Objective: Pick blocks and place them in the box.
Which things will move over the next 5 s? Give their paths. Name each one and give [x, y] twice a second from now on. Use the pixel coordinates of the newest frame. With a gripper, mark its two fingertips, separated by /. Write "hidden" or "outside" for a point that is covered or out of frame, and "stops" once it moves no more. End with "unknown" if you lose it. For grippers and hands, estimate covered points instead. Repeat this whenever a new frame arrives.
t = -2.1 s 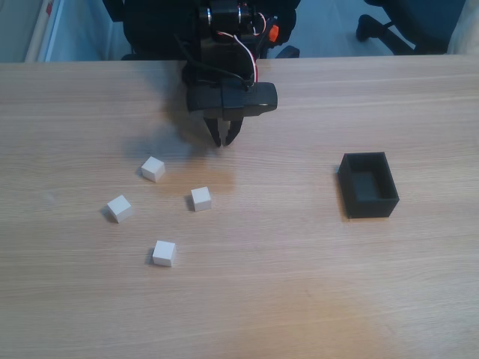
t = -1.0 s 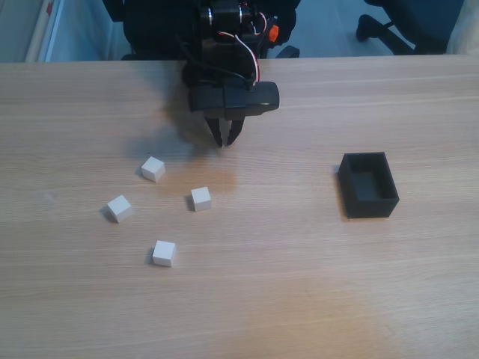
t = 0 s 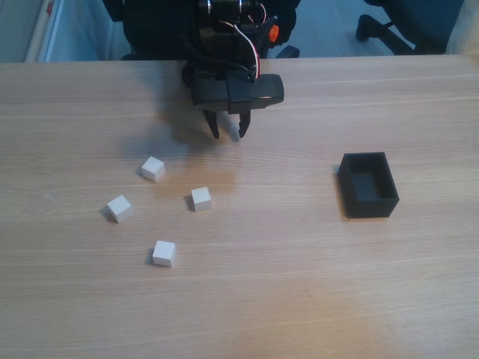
white cube: [201, 199] [201, 199] [201, 199] [200, 199] [202, 198] [215, 189] [228, 180] [307, 154] [355, 143] [371, 156] [364, 190]
gripper: [221, 140]/[238, 139] [217, 159]/[238, 159] [193, 184]/[215, 187] [183, 196]/[206, 199] [185, 204]/[207, 207] [188, 206]/[198, 207] [211, 190]/[221, 190] [310, 156]/[319, 153] [352, 149]/[360, 145] [380, 152]/[391, 146] [339, 156]/[342, 154]

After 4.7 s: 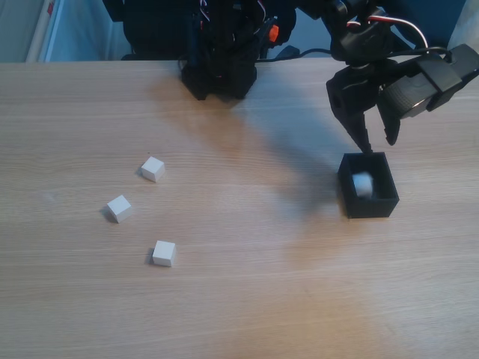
white cube: [120, 209] [120, 209] [120, 209] [120, 209] [120, 209] [119, 209] [122, 208] [155, 193] [223, 168] [289, 160] [356, 151]
gripper: [376, 156]/[391, 148] [284, 150]/[284, 150] [174, 164]/[186, 168] [129, 182]/[147, 192] [114, 192]/[131, 203] [109, 207]/[128, 218] [116, 206]/[126, 212] [136, 193]/[144, 197] [251, 158]/[261, 157] [341, 127]/[349, 123] [366, 143]/[374, 140]

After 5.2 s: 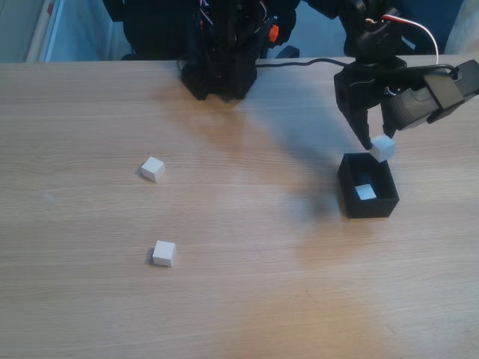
white cube: [382, 148] [365, 177] [362, 182] stops
white cube: [165, 254] [165, 254] [165, 254] [165, 254] [165, 254] [165, 254] [164, 253] [162, 252] [200, 226] [281, 177] [338, 151]
gripper: [375, 148]/[385, 143] [345, 153]/[349, 152] [254, 151]/[256, 151] [193, 168]/[201, 170] [178, 215]/[202, 220] [156, 240]/[181, 246] [154, 253]/[179, 260] [153, 261]/[171, 265] [174, 249]/[183, 251] [299, 160]/[309, 157] [349, 143]/[357, 139]

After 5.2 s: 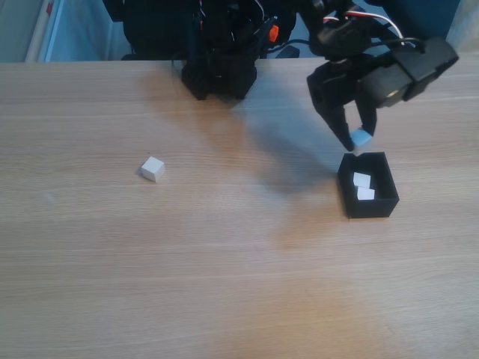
white cube: [361, 141] [379, 156] [373, 180] stops
white cube: [153, 169] [153, 169] [153, 169] [153, 169] [153, 169] [153, 169] [153, 169] [153, 170] [157, 171] [188, 169] [266, 159]
gripper: [357, 149]/[365, 145] [381, 156]/[396, 147] [304, 165]/[304, 165] [196, 158]/[196, 158] [159, 152]/[160, 152] [153, 160]/[176, 173] [144, 166]/[167, 179] [145, 165]/[161, 174] [156, 169]/[165, 173] [166, 168]/[175, 171] [256, 164]/[266, 162]

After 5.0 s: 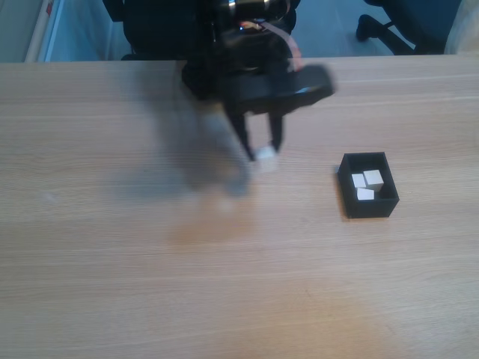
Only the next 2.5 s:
white cube: [266, 159] [350, 134] [371, 150] [376, 183] stops
gripper: [256, 164]/[266, 162] [346, 139]/[353, 134] [362, 152]/[374, 144] [341, 151]/[343, 150] [253, 141]/[253, 141] [226, 147]/[226, 147]

